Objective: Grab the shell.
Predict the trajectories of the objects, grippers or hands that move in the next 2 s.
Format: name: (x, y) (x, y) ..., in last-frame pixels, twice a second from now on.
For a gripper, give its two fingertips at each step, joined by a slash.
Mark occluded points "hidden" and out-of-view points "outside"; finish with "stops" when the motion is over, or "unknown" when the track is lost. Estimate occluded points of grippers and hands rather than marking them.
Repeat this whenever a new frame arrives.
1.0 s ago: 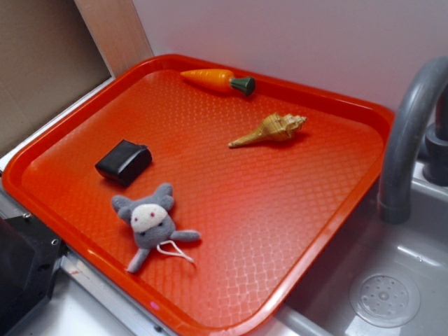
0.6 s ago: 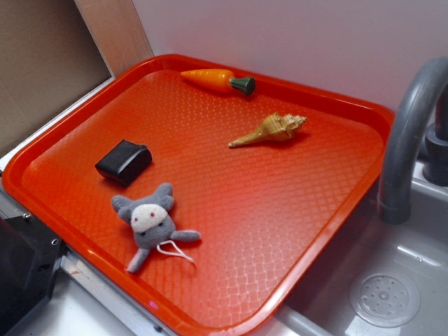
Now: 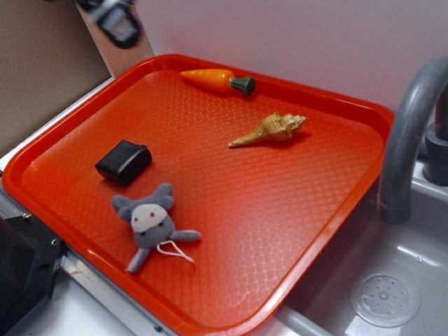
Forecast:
robot's right gripper: (120, 5)/(133, 27) (202, 44)/(222, 71) (244, 83)/(265, 110) (267, 107)/(286, 135) (274, 116)/(290, 142)

